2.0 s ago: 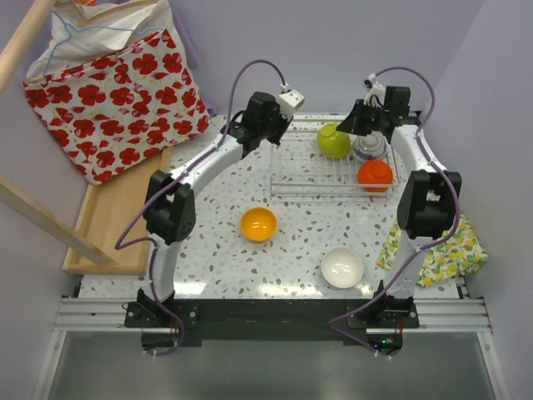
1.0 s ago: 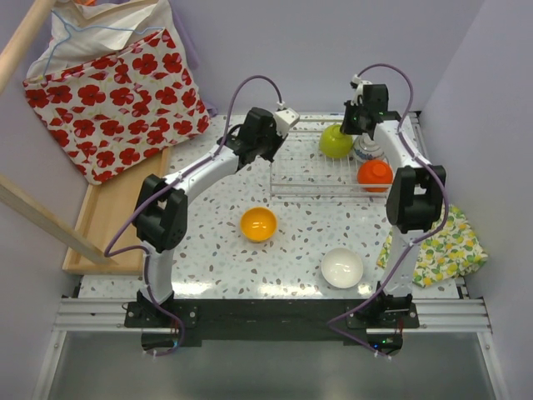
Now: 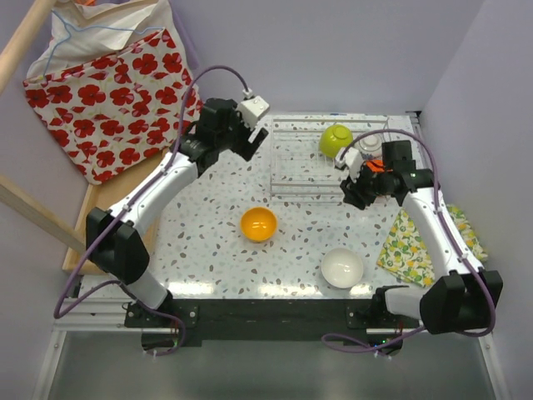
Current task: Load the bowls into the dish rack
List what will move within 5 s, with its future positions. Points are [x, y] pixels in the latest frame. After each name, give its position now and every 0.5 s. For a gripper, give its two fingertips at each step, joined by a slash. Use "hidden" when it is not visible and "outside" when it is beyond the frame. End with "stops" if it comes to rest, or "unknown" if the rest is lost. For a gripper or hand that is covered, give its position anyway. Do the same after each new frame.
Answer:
yellow-orange bowl: [258, 224] [258, 224] [258, 224] [254, 217] [246, 205] [249, 172] [284, 158] [297, 159] [302, 165] [311, 167] [324, 168]
robot's left gripper: [240, 127]/[259, 145] [214, 185]/[228, 203] [186, 198]/[204, 210] [166, 199]/[188, 209] [169, 200]/[190, 210] [200, 168]/[216, 182] [241, 137]/[253, 150] [270, 144]/[273, 148] [280, 144]/[280, 144] stops
robot's right gripper: [343, 200]/[349, 189] [312, 224]/[312, 210] [269, 234]/[265, 221] [263, 244]/[259, 232] [260, 236]/[260, 236] [261, 150]/[262, 150] [289, 147]/[289, 147] [299, 150]/[299, 150] [301, 157]/[301, 157] [312, 155]/[313, 158] [337, 158]/[340, 161]

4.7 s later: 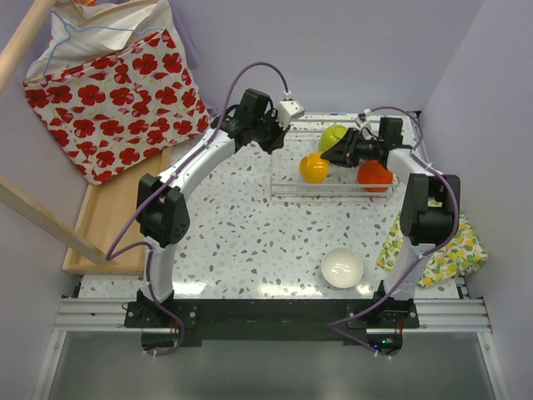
yellow-orange bowl: [314, 168] [331, 169] [339, 171] stops
plain white bowl: [342, 267] [342, 267] [342, 267] [342, 267] [342, 267] [334, 263] [316, 250] [307, 244] [307, 244] [307, 244] [297, 223]
robot's left gripper: [284, 146]/[284, 146] [283, 146]/[283, 146] [271, 148]/[280, 159] [253, 145]/[266, 161] [236, 152]/[250, 169] [228, 152]/[242, 167] [225, 154]/[239, 169] [225, 154]/[239, 169] [226, 155]/[240, 170] stops
robot's right gripper: [322, 156]/[324, 159] [344, 155]/[349, 157] [349, 188]/[354, 181] [342, 258]/[337, 243] [332, 254]/[327, 241] [327, 248]/[326, 247] [304, 229]/[304, 229] [305, 228]/[302, 219] [324, 258]/[319, 249] [322, 262]/[318, 257] [315, 254]/[315, 254]

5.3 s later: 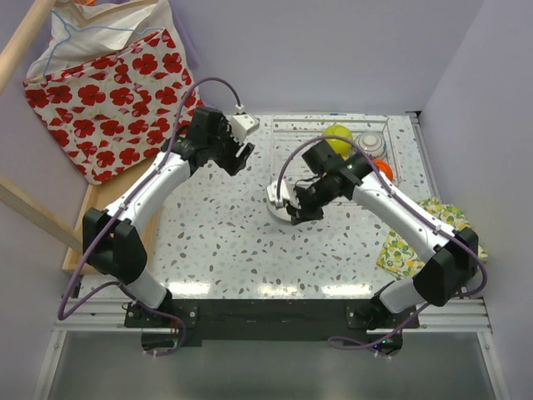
plain white bowl: [286, 202] [304, 160] [314, 162] [310, 165] [311, 164] [315, 164] [328, 167] [338, 171] stops
robot's left gripper: [231, 152]/[245, 166] [248, 147]/[249, 148] [273, 153]/[273, 153] [281, 159]/[281, 159] [288, 163]/[288, 163] [297, 166]/[297, 166] [314, 166]/[314, 166] [327, 167]/[327, 167] [306, 158]/[307, 160] [219, 144]/[242, 162] [206, 171]/[229, 182]
robot's right gripper: [292, 222]/[292, 222] [303, 160]/[303, 160] [317, 155]/[317, 155] [314, 155]/[314, 155] [316, 155]/[317, 155] [321, 157]/[321, 158] [351, 154]/[353, 157] [356, 164]/[360, 166] [338, 166]/[341, 166] [370, 150]/[397, 152] [398, 175]/[429, 184]

